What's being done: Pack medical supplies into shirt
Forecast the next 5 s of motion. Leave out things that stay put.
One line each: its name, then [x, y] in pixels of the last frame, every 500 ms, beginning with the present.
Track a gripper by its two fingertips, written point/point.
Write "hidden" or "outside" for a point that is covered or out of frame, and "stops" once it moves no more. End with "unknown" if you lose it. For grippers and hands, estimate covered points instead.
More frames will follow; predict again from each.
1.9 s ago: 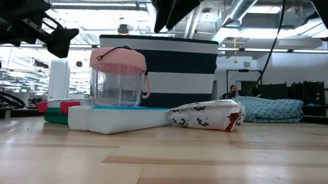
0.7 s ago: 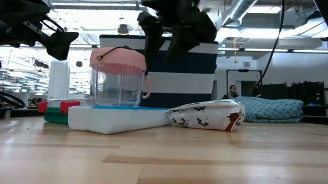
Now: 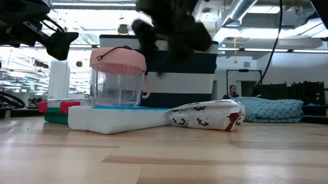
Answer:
clear cup with pink lid: [118, 77] [118, 77] [118, 77] [118, 77] [121, 77] [132, 77] [131, 76] [131, 59] hidden hidden hidden
robot's left gripper: [77, 35]/[50, 12] [77, 35]/[50, 13] [77, 35]/[50, 13] [77, 35]/[50, 13] [77, 36]/[50, 14] [76, 39]/[50, 16] [76, 39]/[50, 16] [76, 40]/[50, 17] [77, 41]/[51, 18] [78, 42]/[53, 20] [78, 42]/[53, 20]
robot's right gripper: [159, 74]/[140, 68] [152, 75]/[133, 68] [148, 73]/[136, 68] [143, 71]/[140, 70] [143, 71]/[142, 71] [148, 60]/[148, 60] [135, 17]/[135, 17] outside outside [149, 5]/[149, 5] [145, 28]/[147, 28]

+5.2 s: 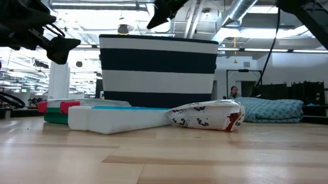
white printed packet: [207, 116] [207, 116] [207, 116] [207, 116] [207, 116] [207, 116] [207, 116] [207, 116] [207, 115] [208, 115] [212, 111]
robot's left gripper: [79, 42]/[55, 22] [79, 40]/[57, 17] [78, 44]/[59, 16] [78, 32]/[59, 8] [84, 32]/[68, 13] [89, 36]/[75, 19] [93, 30]/[80, 12] [96, 26]/[83, 6] [95, 26]/[81, 6] stops
robot's right gripper: [147, 27]/[149, 27] [174, 9]/[175, 11] outside outside outside [232, 10]/[227, 16] [222, 44]/[224, 50] [224, 88]/[229, 92] [229, 100]/[232, 104] [231, 114]/[233, 115] [232, 121]/[233, 122]

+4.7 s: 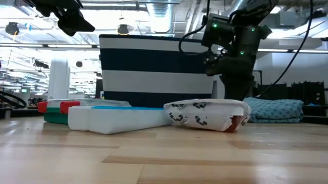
white printed packet: [208, 115] [215, 108] [222, 101] [211, 47] [173, 3] [156, 14] hidden hidden hidden hidden hidden
robot's left gripper: [94, 27]/[80, 8] [94, 28]/[80, 8] [94, 28]/[80, 8] [94, 28]/[80, 8] [94, 28]/[80, 8] [95, 28]/[82, 10] [98, 31]/[91, 17] [98, 31]/[93, 19] [95, 36]/[86, 23] [93, 35]/[81, 19] [85, 26]/[58, 7]
robot's right gripper: [233, 121]/[234, 121] [232, 120]/[232, 121] [228, 106]/[228, 106] [213, 64]/[213, 64] [183, 5]/[183, 6] [162, 4]/[162, 4] [153, 57]/[154, 57] [142, 56]/[144, 55] [149, 47]/[154, 42] [173, 13]/[176, 7] outside

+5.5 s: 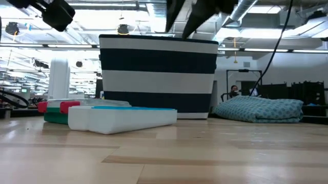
robot's left gripper: [71, 18]/outside [68, 12]/outside [68, 12]/outside [69, 12]/outside [80, 18]/outside [81, 49]/[57, 39] [91, 71]/[68, 71] [95, 72]/[70, 72] [95, 49]/[80, 49] [76, 52]/[51, 45] [57, 59]/[56, 59]
robot's right gripper: [169, 31]/[184, 37] [154, 65]/[170, 75] [162, 81]/[174, 92] [158, 80]/[171, 92] [150, 87]/[172, 105] [146, 86]/[173, 107] [145, 89]/[172, 109] [146, 90]/[173, 110] stops

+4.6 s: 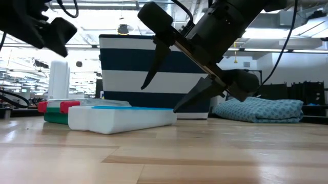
white and blue pill organizer: [121, 119] [121, 119] [121, 119] [121, 119] [121, 119] [121, 119] [121, 119] [119, 119] [114, 119] stops
robot's left gripper: [66, 54]/[44, 47] [62, 64]/[61, 63] [53, 81]/[53, 81] [27, 97]/[26, 97] [60, 76]/[60, 76] [48, 103]/[48, 103] [65, 122]/[65, 122] [72, 124]/[72, 124] [70, 126]/[70, 126] [71, 129]/[71, 129] [68, 130]/[68, 130]
robot's right gripper: [145, 88]/[174, 110] [150, 92]/[178, 112] [151, 94]/[180, 113] [155, 102]/[182, 116] [180, 60]/[191, 72] [174, 77]/[181, 88] [172, 87]/[179, 101] [171, 102]/[179, 113] [159, 110]/[167, 124] [157, 101]/[161, 120] [157, 79]/[158, 106]

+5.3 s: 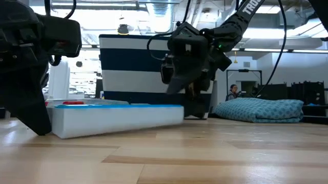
white and blue pill organizer: [116, 120] [125, 113] [125, 103] [125, 99] [120, 88] hidden hidden hidden [164, 23] [191, 118] [200, 119]
robot's left gripper: [67, 131]/[67, 131] [72, 136]/[72, 136] [75, 136]/[75, 136] [71, 137]/[71, 137] [45, 130]/[45, 130] [23, 127]/[23, 127] [31, 120]/[31, 120] [47, 116]/[47, 116] [83, 95]/[83, 95] [124, 12]/[124, 12] [137, 41]/[137, 41]
robot's right gripper: [168, 90]/[171, 117] [166, 101]/[170, 125] [159, 89]/[160, 116] [161, 81]/[160, 98] [168, 72]/[165, 91] [166, 27]/[162, 48] outside outside outside [187, 7]/[186, 10] [208, 26]/[207, 36]

